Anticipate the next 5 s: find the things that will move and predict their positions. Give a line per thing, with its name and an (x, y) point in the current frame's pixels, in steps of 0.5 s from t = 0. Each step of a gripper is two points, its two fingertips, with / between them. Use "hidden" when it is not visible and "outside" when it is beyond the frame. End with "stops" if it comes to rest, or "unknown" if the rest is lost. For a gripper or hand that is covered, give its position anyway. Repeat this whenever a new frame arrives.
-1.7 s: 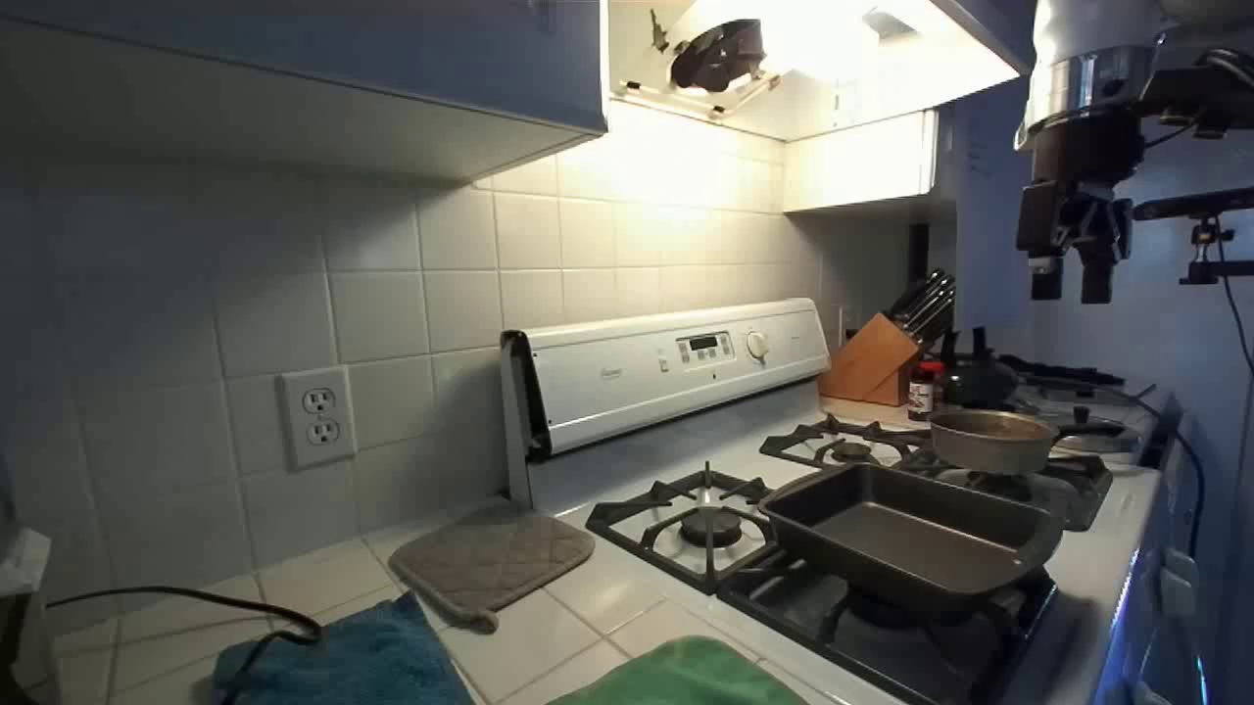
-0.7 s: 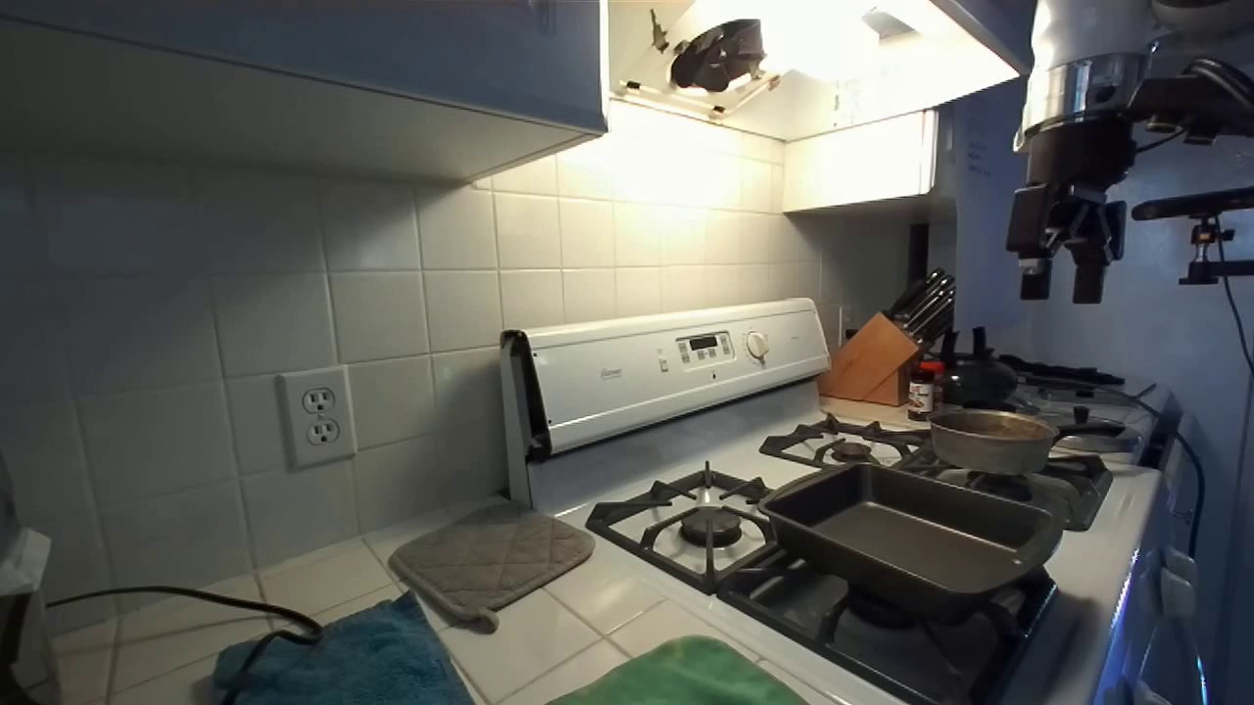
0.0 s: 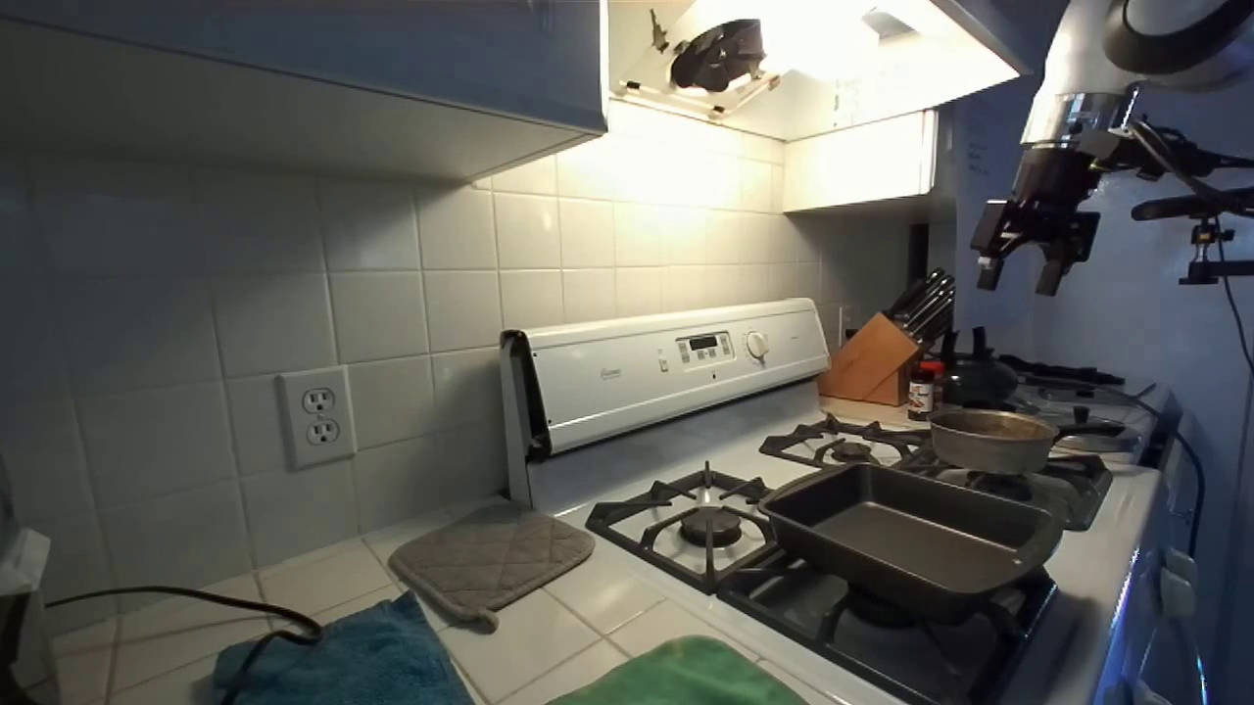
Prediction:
gripper: (1043, 295)/(988, 291) (1068, 314)/(1011, 315) (1069, 324)/(1011, 324) (1067, 327)/(1009, 328) (1064, 338)/(1002, 336) (1053, 355)/(993, 354) (1041, 362)/(986, 363) (1035, 374)/(982, 377) (1026, 382)/(974, 382) (1021, 390)/(970, 387) (1017, 397)/(966, 393)

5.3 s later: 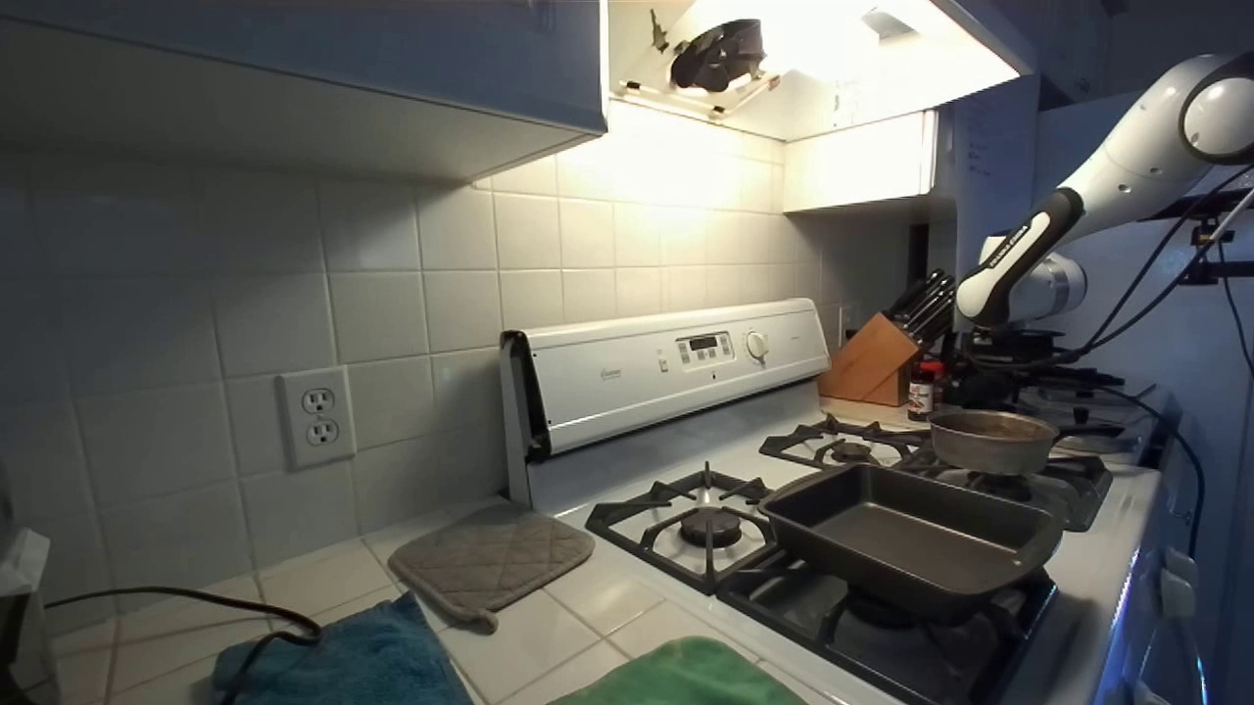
gripper: (1013, 400)/(963, 396) (1008, 404)/(958, 399) (1006, 405)/(958, 399) (1004, 408)/(957, 402) (1001, 409)/(960, 404) (990, 410)/(968, 407) (985, 409)/(972, 408) (985, 410)/(972, 408) (984, 410)/(971, 409) (973, 391)/(960, 389) (965, 378)/(953, 377)

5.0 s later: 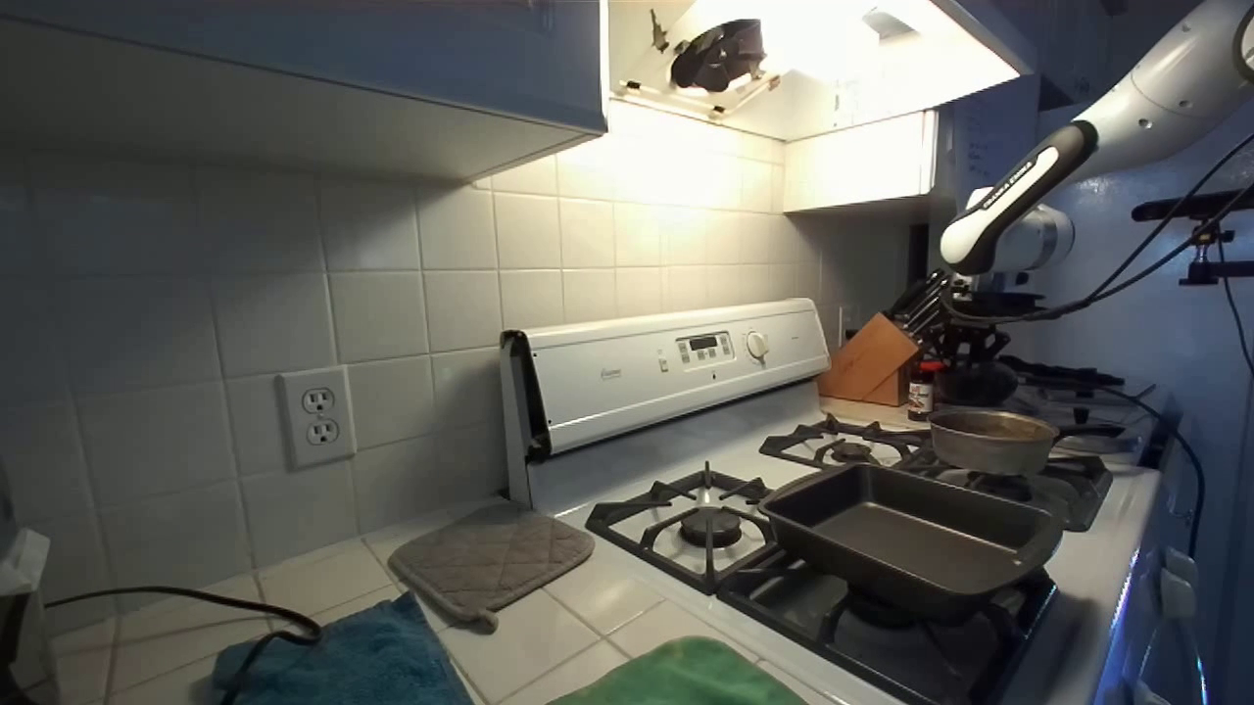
black cup: (968, 378) (966, 374) (964, 374) (956, 374) (954, 378) (958, 372) (961, 366) (964, 360) (957, 357) stops
gripper: (965, 378)/(953, 377) (964, 369)/(951, 367) (961, 364)/(948, 363) (949, 362)/(936, 360) (941, 359)/(929, 357) (946, 352)/(933, 350) (954, 344)/(942, 342) (953, 341)/(941, 338) (943, 336)/(932, 333) stops

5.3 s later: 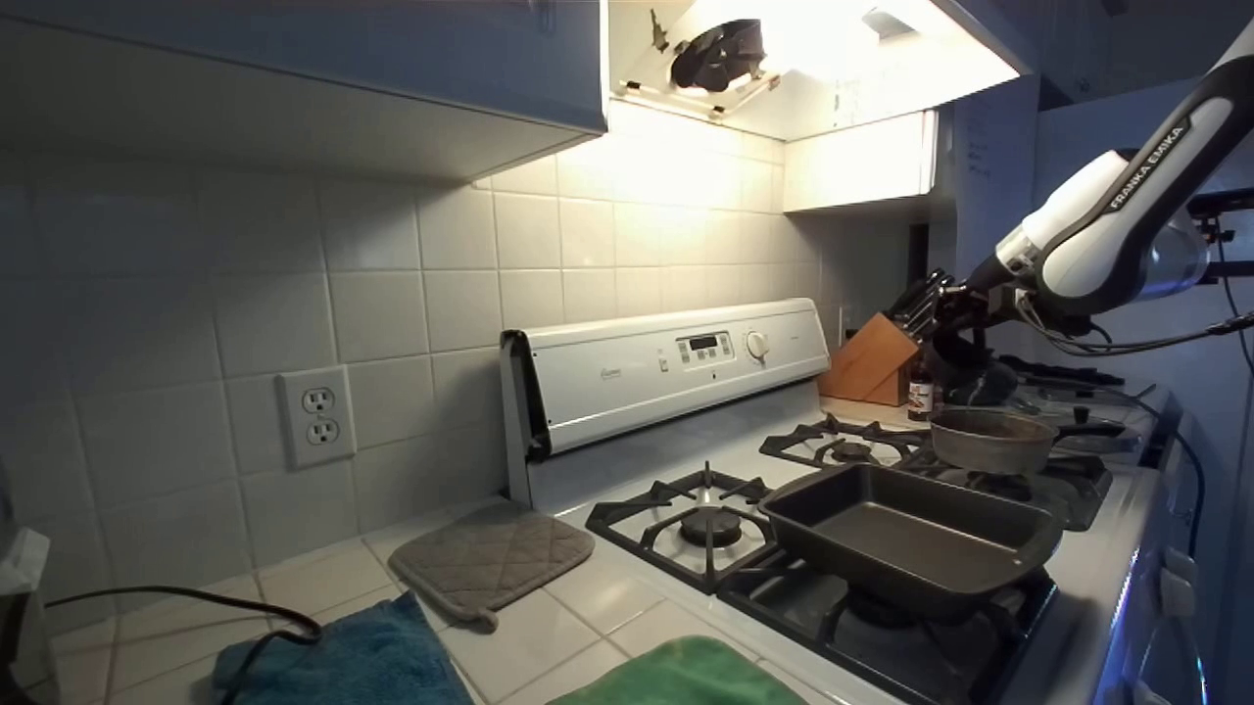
black cup: (950, 360) (958, 364) (960, 362) (962, 360) (968, 358) (972, 355) (975, 352) (976, 347) (976, 341) (974, 334) (974, 329)
gripper: (940, 336)/(928, 333) (943, 339)/(931, 336) (942, 339)/(931, 336) (943, 333)/(931, 330) (947, 329)/(935, 327) (955, 328)/(943, 327) (955, 321)/(943, 320) (957, 316)/(944, 316) (957, 306)/(945, 307) (955, 300)/(943, 300) (956, 293)/(943, 294)

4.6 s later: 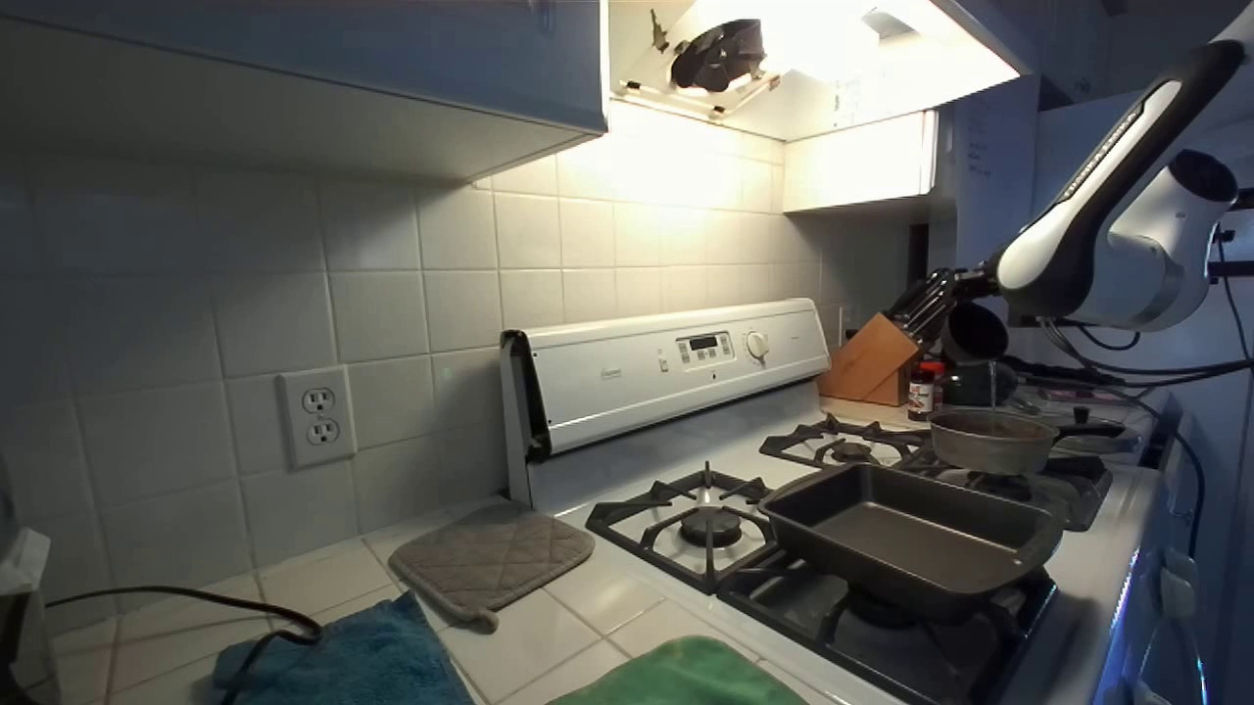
black cup: (974, 333) (974, 327) (972, 322) (971, 316) (970, 312) (970, 310) (970, 308) (976, 313) (983, 320) (993, 334) (992, 355)
gripper: (955, 298)/(943, 298) (955, 293)/(943, 293) (955, 287)/(942, 288) (954, 279)/(941, 280) (951, 272)/(938, 274) (953, 270)/(940, 272) (954, 268)/(941, 270) (957, 269)/(945, 270) (965, 278)/(952, 279) (974, 302)/(961, 303) (977, 325)/(963, 325)

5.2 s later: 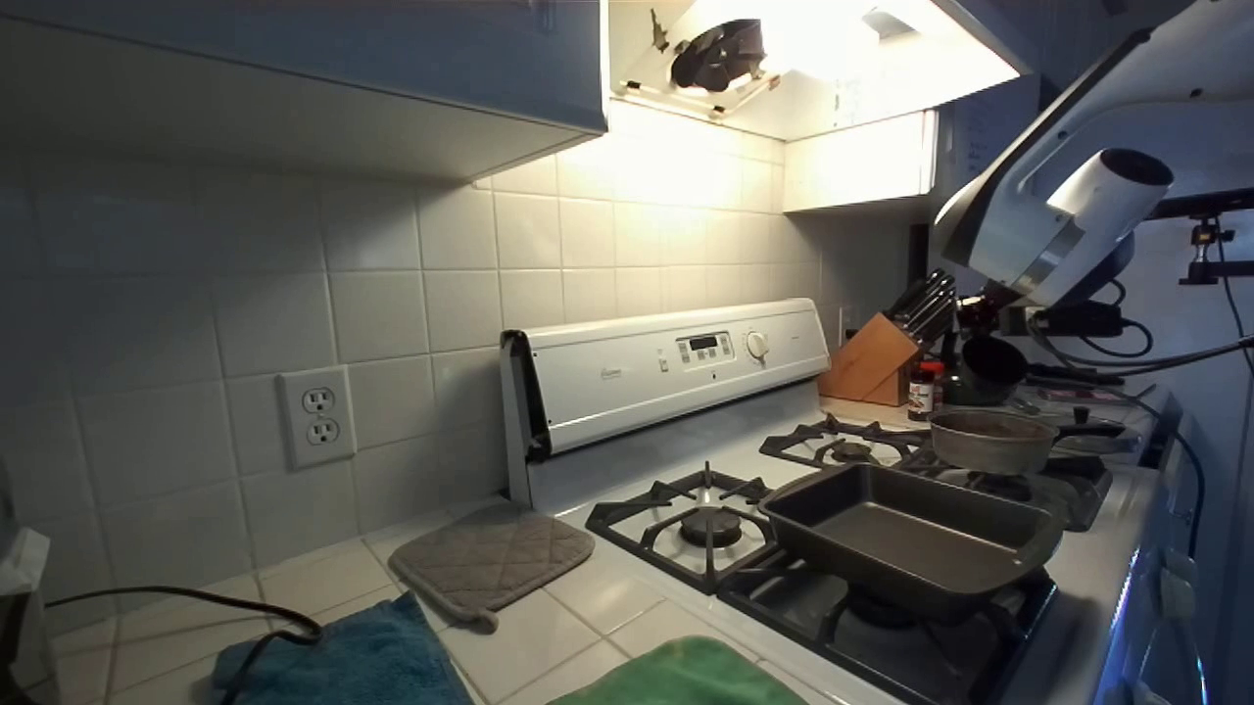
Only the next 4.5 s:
gripper: (976, 335)/(963, 335) (978, 357)/(964, 356) (990, 366)/(976, 365) (989, 361)/(974, 359) (989, 344)/(975, 343) (993, 350)/(978, 349) (996, 351)/(982, 350) (999, 352)/(985, 352) (989, 351)/(976, 351) (982, 350)/(969, 351)

